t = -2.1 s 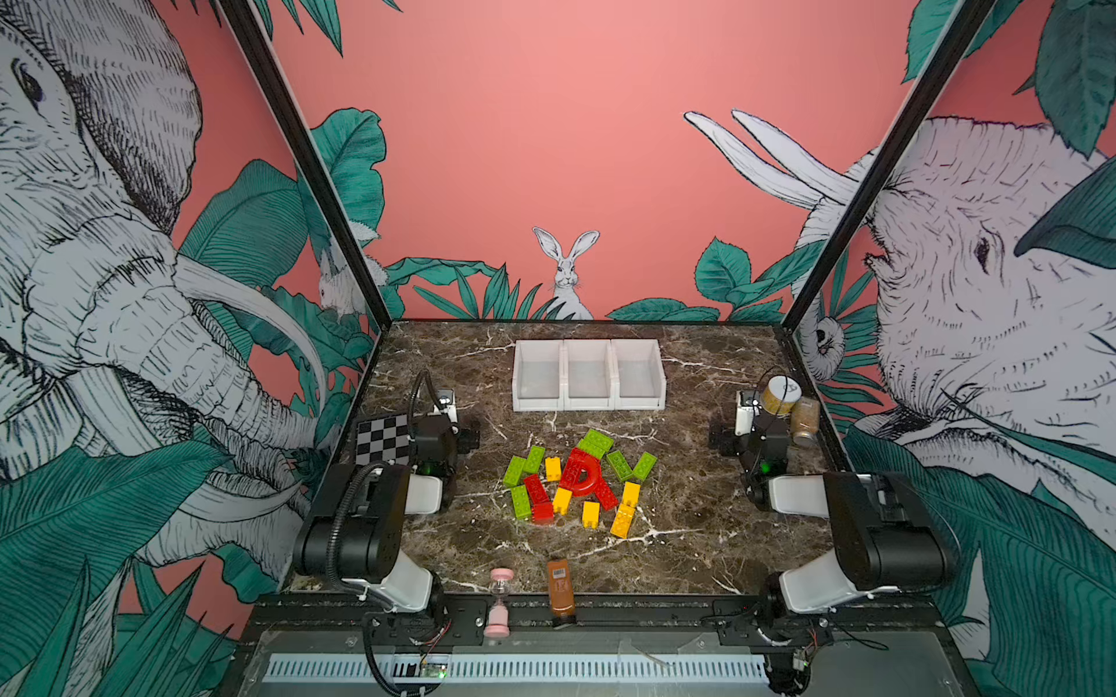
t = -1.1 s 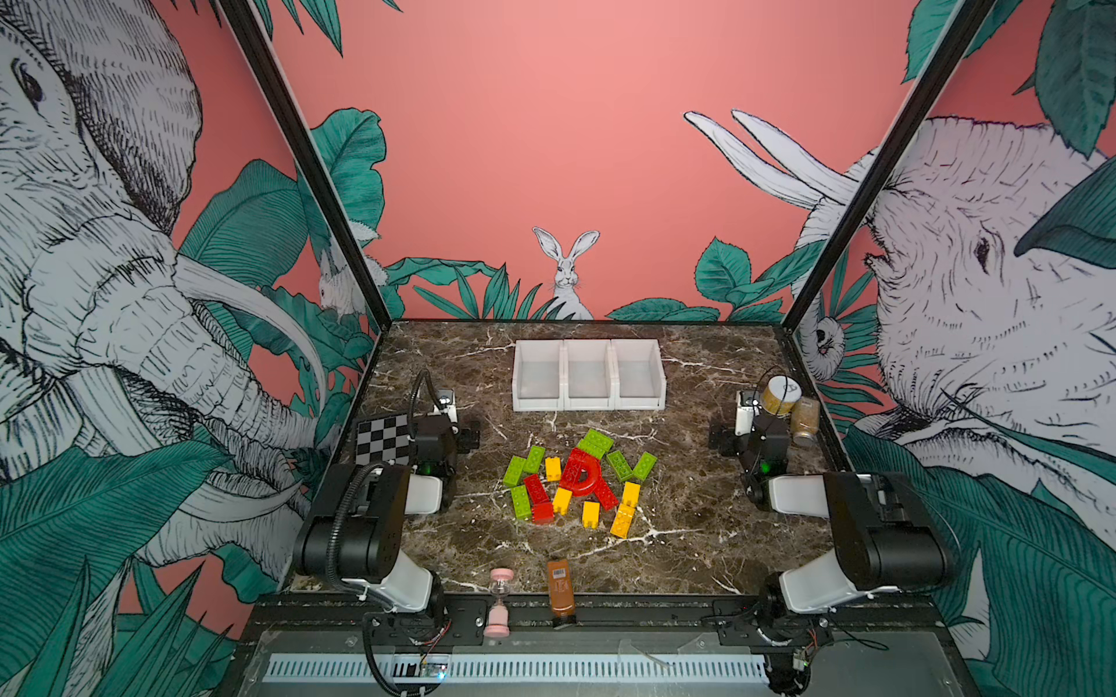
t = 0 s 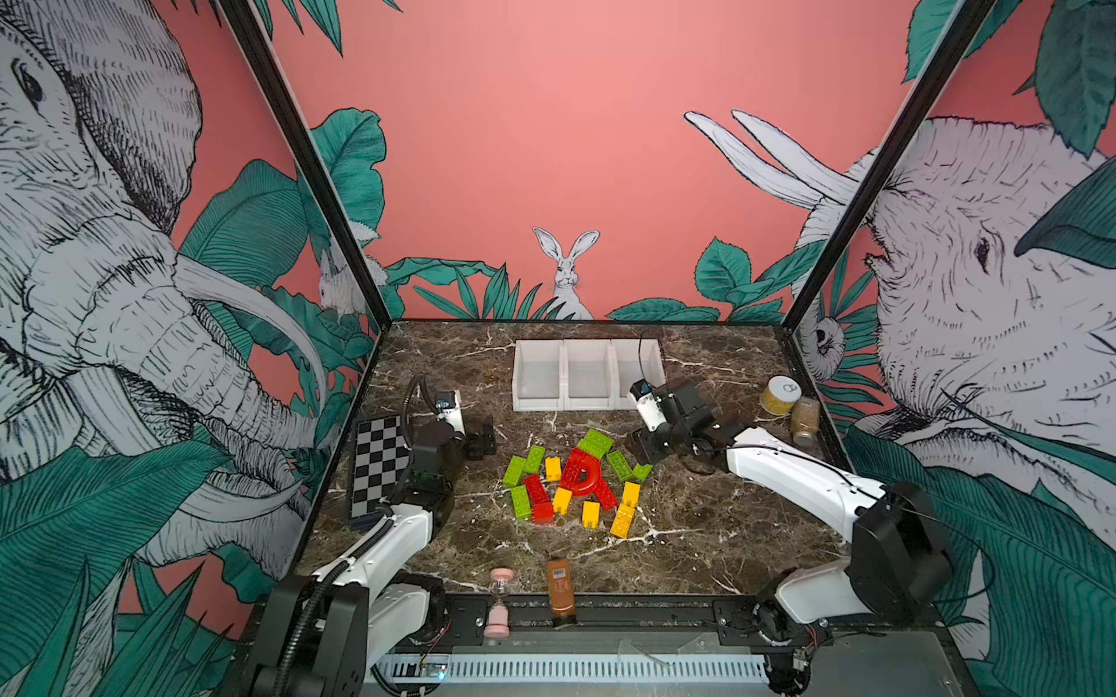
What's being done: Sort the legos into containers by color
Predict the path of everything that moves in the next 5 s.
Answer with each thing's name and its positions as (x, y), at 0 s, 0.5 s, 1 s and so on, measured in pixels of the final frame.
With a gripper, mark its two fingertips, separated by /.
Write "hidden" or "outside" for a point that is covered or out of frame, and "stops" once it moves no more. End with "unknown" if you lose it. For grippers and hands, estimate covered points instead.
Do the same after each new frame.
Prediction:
green lego brick: (619, 465) (619, 465) (619, 465) (619, 465) hidden hidden (636, 381) (640, 373) stops
robot's right gripper: (626, 443)/(650, 432) (607, 468)/(629, 455) (609, 470)/(626, 460) (616, 462)/(625, 457) (647, 401)/(657, 399) (637, 368)/(647, 365) (628, 366)/(650, 361) (657, 420)/(682, 419) (635, 462)/(661, 462) (634, 466)/(657, 465) (643, 463)/(655, 462)

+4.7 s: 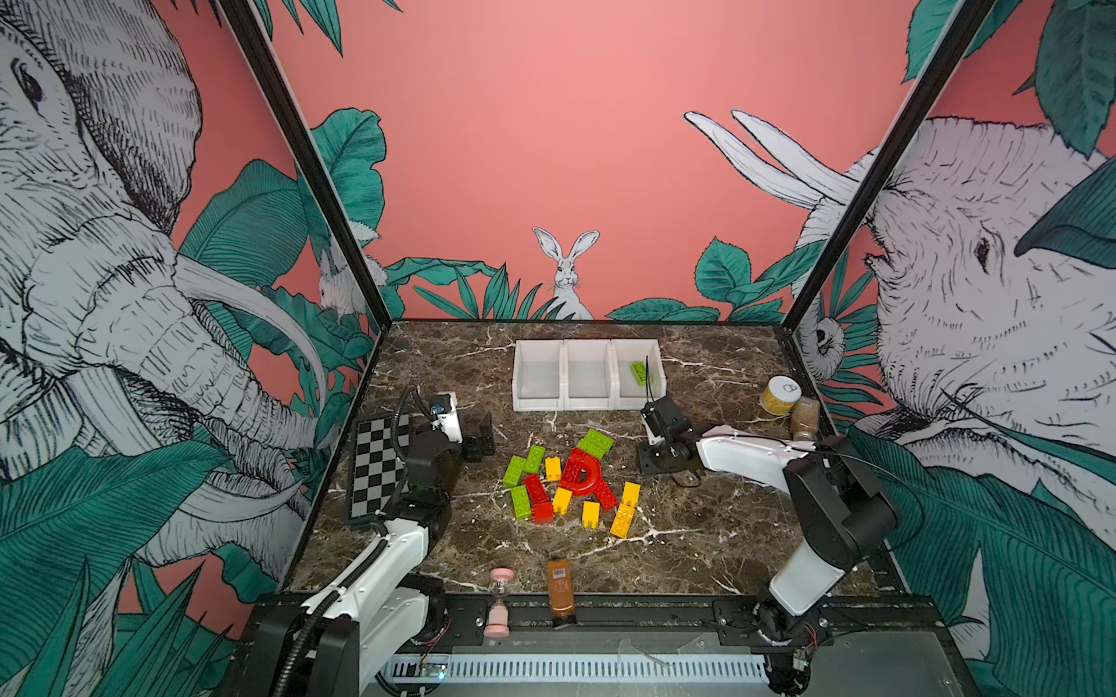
green lego brick: hidden hidden (663, 394) (649, 390) (636, 387) stops
robot's right gripper: (638, 462)/(655, 461) (647, 462)/(658, 461) (658, 402)/(668, 400) (641, 372)/(651, 370) (631, 370)/(648, 367) (633, 419)/(657, 414) (621, 481)/(648, 476) (617, 492)/(643, 487) (620, 494)/(640, 489) (626, 492)/(637, 489) (604, 431)/(615, 427)

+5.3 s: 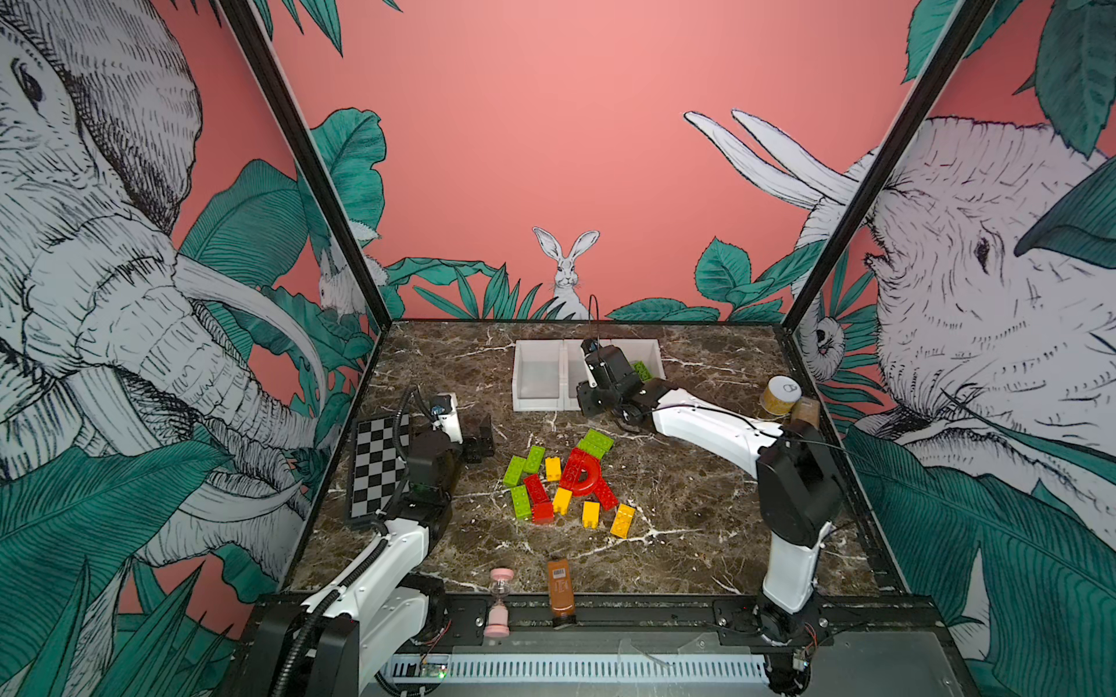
long yellow lego brick: (623, 519) (623, 519) (623, 519) (623, 519) (623, 519) hidden hidden hidden (609, 455) hidden hidden
robot's right gripper: (580, 391)/(591, 388) (570, 368)/(582, 365) (569, 386)/(590, 380) (606, 469)/(631, 462) (611, 501)/(638, 497) (607, 523)/(634, 516) (610, 530)/(633, 523) (624, 533)/(638, 529) (622, 493)/(634, 489) (571, 416)/(582, 412) (574, 379)/(584, 378)

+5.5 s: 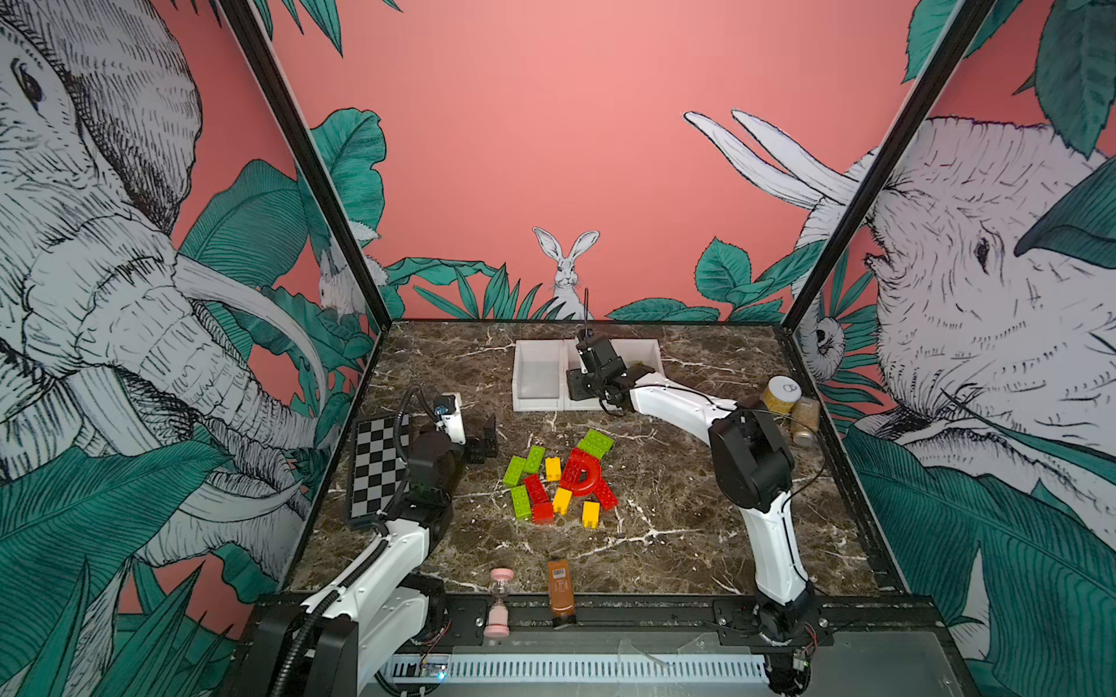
robot's right gripper: (568, 381)/(588, 378) (580, 443)/(603, 435) (591, 514)/(614, 505) (582, 528)/(605, 518) (572, 523)/(594, 513) (578, 520)/(594, 512) (579, 500)/(591, 494) (578, 406)/(589, 403) (574, 378)/(584, 376) (569, 373)/(587, 370) (572, 405)/(593, 397)

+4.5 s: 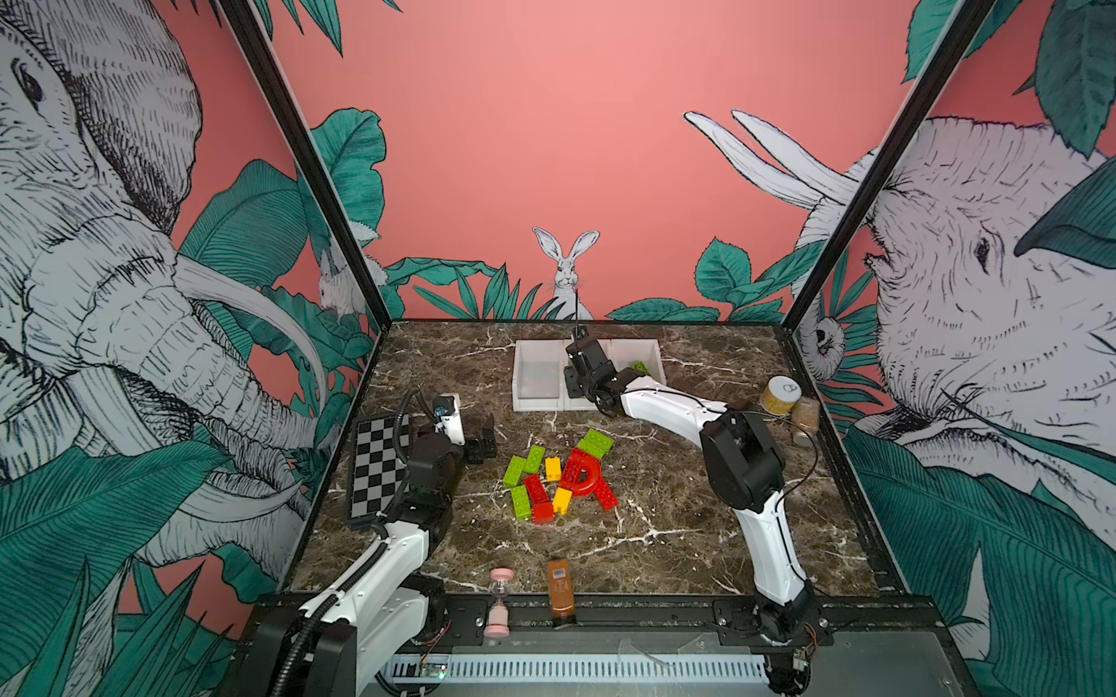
red lego brick: (605, 495) (605, 495) (605, 495) hidden (605, 495) (603, 494) (606, 487) (604, 460) (546, 389) (536, 362) (532, 379)
robot's right gripper: (569, 373)/(587, 370) (572, 405)/(593, 398) (604, 484)/(623, 470) (596, 503)/(615, 487) (597, 507)/(614, 492) (604, 510)/(616, 499) (617, 508)/(626, 501) (616, 484)/(626, 478) (543, 397)/(553, 392) (536, 372)/(546, 368) (526, 372)/(546, 365)

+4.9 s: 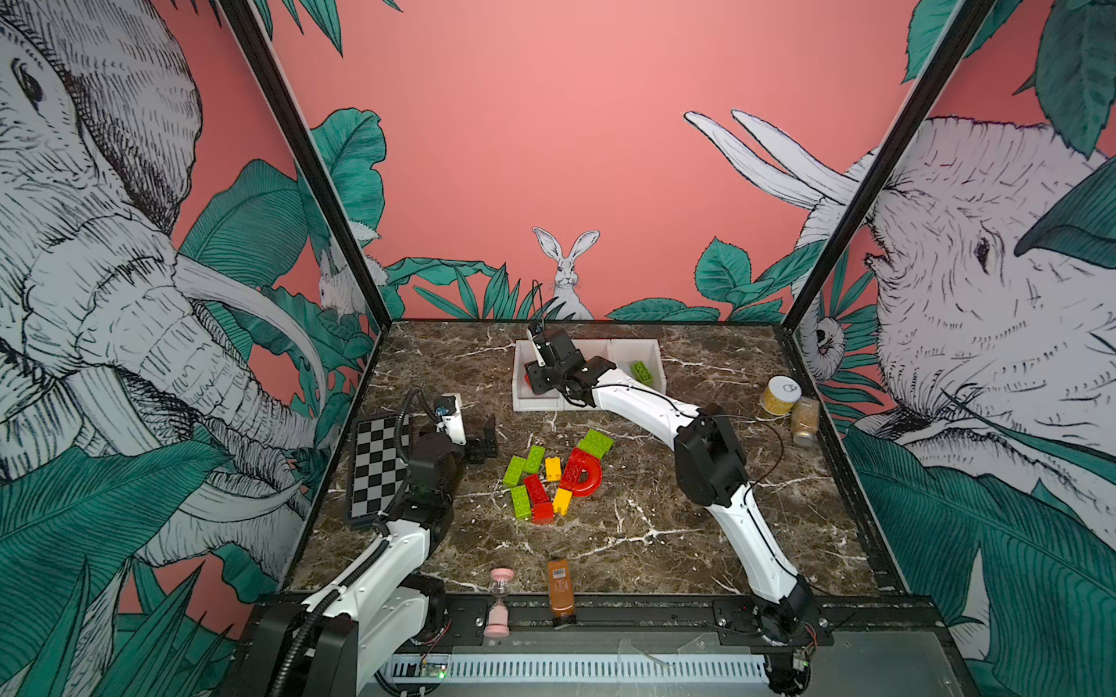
robot's right gripper: (527, 371)/(546, 365) (548, 402)/(568, 394) (591, 465)/(613, 460) (584, 479)/(605, 478) (579, 478)/(598, 479) (577, 474)/(592, 476) (582, 475)/(591, 476) (584, 463)/(590, 463) (576, 460)/(586, 461) (578, 459)/(582, 459) (572, 433)/(574, 433)

